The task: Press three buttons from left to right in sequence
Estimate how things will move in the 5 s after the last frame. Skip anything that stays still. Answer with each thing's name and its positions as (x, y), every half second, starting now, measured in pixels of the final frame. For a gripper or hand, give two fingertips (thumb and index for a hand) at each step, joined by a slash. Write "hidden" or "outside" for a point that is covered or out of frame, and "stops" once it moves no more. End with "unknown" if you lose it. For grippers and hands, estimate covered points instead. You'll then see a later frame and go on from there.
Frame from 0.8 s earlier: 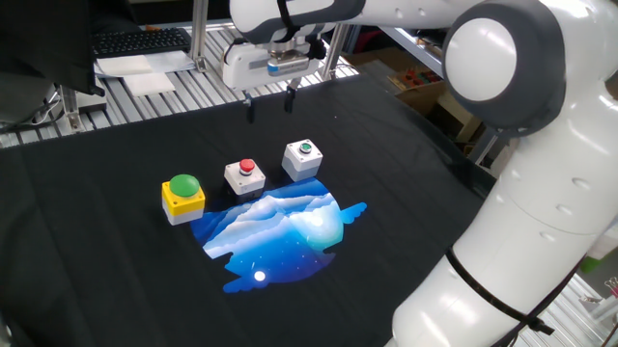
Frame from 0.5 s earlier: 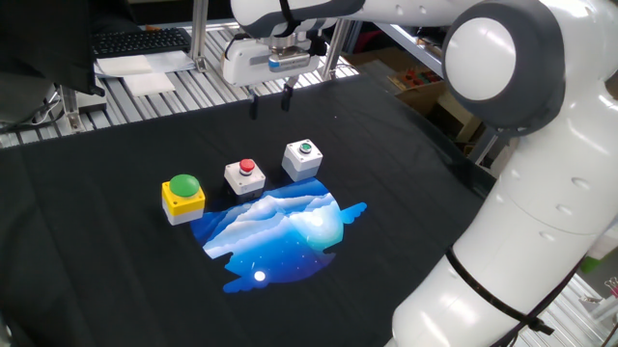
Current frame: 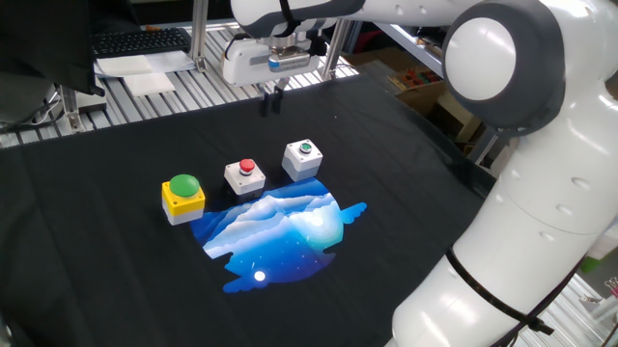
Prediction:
human hand: outside outside outside outside outside outside outside (92, 18)/(99, 16) (106, 24)/(116, 23) (124, 31)/(137, 32) (142, 39)/(157, 40)
gripper: (286, 113)/(254, 122) (286, 113)/(254, 122) (265, 115)/(265, 115) (267, 116)/(267, 116) (267, 116)/(267, 116) (267, 115)/(267, 115) (272, 113)/(272, 113) (293, 96)/(293, 96) (313, 80)/(313, 80) (316, 83)/(316, 83) (315, 89)/(315, 89)

